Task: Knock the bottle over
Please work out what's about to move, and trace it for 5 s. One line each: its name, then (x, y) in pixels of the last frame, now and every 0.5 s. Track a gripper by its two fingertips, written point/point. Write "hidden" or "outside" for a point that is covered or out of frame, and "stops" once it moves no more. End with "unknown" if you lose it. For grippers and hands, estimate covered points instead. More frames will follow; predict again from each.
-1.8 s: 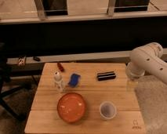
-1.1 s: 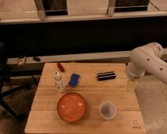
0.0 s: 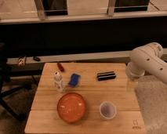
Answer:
robot's right gripper: (129, 97)/(124, 78) (126, 96)/(121, 77) (119, 94)/(114, 75) (110, 93)/(104, 74) (104, 93)/(98, 75) (97, 92)/(91, 74) (94, 91)/(87, 73) (89, 89)/(82, 72) (86, 89)/(78, 72) (83, 89)/(74, 73) (81, 89)/(72, 73)

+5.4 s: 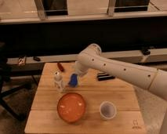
robot's right gripper: (78, 90)/(69, 74) (76, 90)/(67, 75) (75, 89)/(66, 75) (71, 84)/(68, 79) (66, 81)/(65, 80) (62, 80)/(62, 79) (61, 80)/(60, 79) (59, 80)/(58, 79) (58, 80)/(57, 79) (58, 81)/(57, 81) (57, 83)/(56, 82)

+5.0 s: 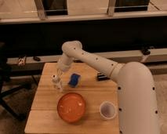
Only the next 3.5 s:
clear plastic bottle with white label: (57, 84) (57, 84) (55, 89) (51, 99) (47, 105) stops
robot's right gripper: (57, 83)/(56, 82) (57, 84)/(56, 83) (56, 86)/(55, 85) (55, 88)/(54, 87) (57, 91)/(56, 90) (60, 91)/(59, 90) (63, 90)/(62, 90) (64, 90)/(63, 90)

